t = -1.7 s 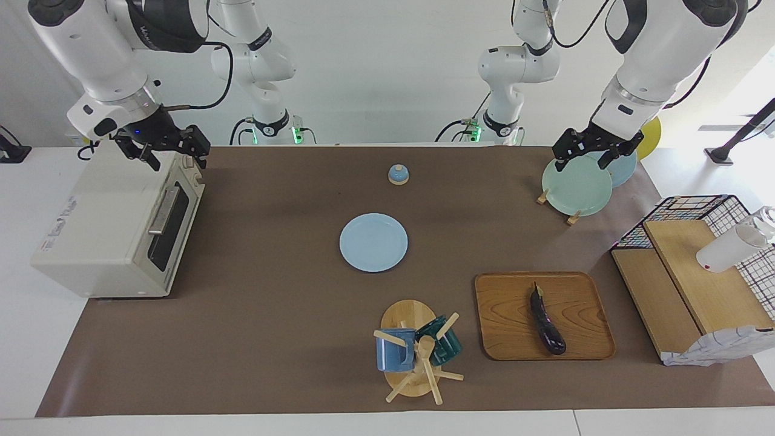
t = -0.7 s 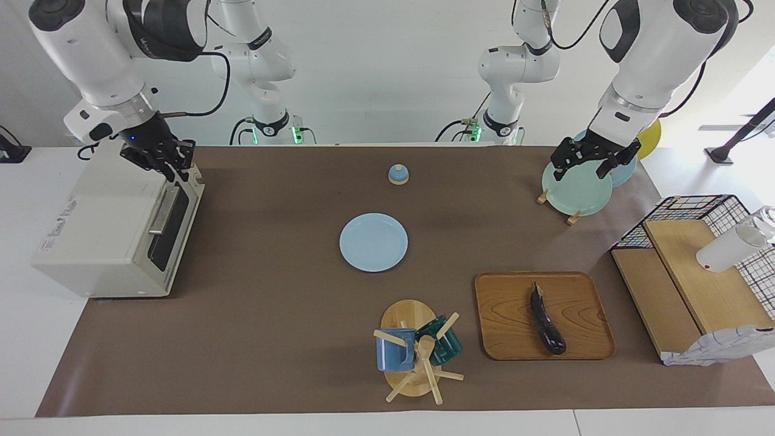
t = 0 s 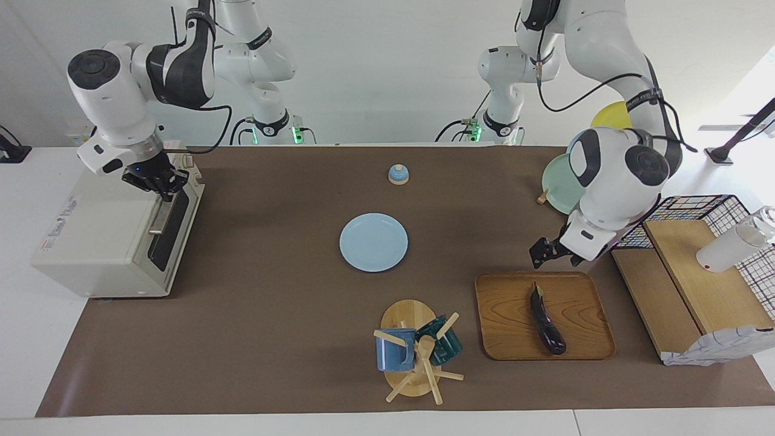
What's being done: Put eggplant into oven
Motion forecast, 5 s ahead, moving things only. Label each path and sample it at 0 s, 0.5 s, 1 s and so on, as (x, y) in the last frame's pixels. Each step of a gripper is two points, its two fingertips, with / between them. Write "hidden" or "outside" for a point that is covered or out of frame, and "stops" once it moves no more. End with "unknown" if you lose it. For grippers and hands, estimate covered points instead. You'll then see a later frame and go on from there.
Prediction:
dark purple eggplant: (546, 322) (546, 322) (546, 322) (546, 322) (539, 297) (525, 269) (446, 244) (383, 231) (378, 237) stops
oven door with glass window: (174, 226) (174, 226) (178, 228) (191, 233) (204, 240) (211, 244) stops
robot's left gripper: (540, 265)/(575, 263) (531, 316)/(566, 316) (526, 317)/(560, 318) (534, 319)/(549, 320) (537, 307)/(548, 306) (481, 247)/(493, 246) (400, 231)/(412, 231) (368, 234)/(378, 234) (366, 235)/(383, 236) (417, 233)/(450, 232) (519, 226)/(553, 224)
robot's right gripper: (168, 199)/(169, 199) (163, 203)/(164, 203) (177, 211)/(177, 211) (216, 230)/(217, 230) (240, 247)/(240, 247) (246, 253)/(246, 253) (268, 255)/(270, 255) (250, 252)/(280, 248) (246, 251)/(282, 246) (261, 248)/(298, 242) (348, 236)/(385, 231)

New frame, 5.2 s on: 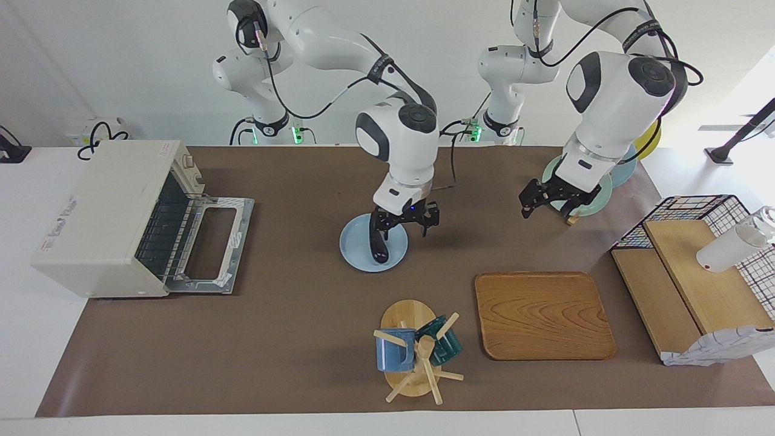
dark purple eggplant: (378, 239) (378, 239) (378, 239) (375, 238) (361, 232) (297, 237) (215, 237) (171, 230) (161, 231) stops
light blue plate: (373, 242) (373, 242) (373, 242) (371, 241) (361, 237) (304, 240) (227, 235) (185, 228) (173, 228) stops
robot's left gripper: (528, 216)/(564, 214) (531, 189)/(569, 189) (536, 167)/(575, 166) (542, 166)/(580, 165) stops
robot's right gripper: (384, 239)/(419, 235) (398, 245)/(429, 242) (395, 245)/(415, 243) (398, 241)/(412, 239) (401, 235)/(402, 235) (348, 236)/(349, 236) (254, 232)/(255, 232) (217, 219)/(219, 219) (206, 224)/(210, 223) (210, 229)/(234, 226) (251, 243)/(251, 243)

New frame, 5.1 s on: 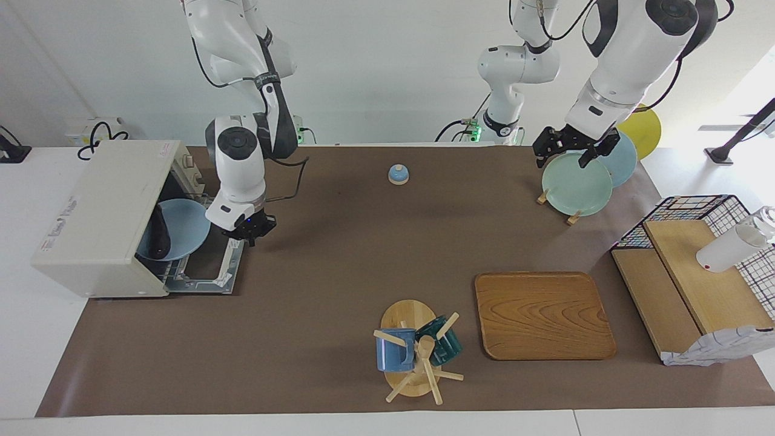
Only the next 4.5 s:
light blue plate: (173, 229) (173, 229) (173, 229) (167, 228) (147, 227) stops
oven door with glass window: (212, 245) (212, 245) (212, 245) (204, 241) (181, 229) (174, 226) stops
robot's right gripper: (251, 245)/(251, 245) (247, 251)/(247, 251) (247, 251)/(247, 251) (228, 235)/(228, 235) (174, 216)/(175, 215) (159, 204)/(160, 204) (176, 187)/(183, 186) (160, 186)/(203, 181) (159, 176)/(205, 173) (162, 175)/(206, 173)

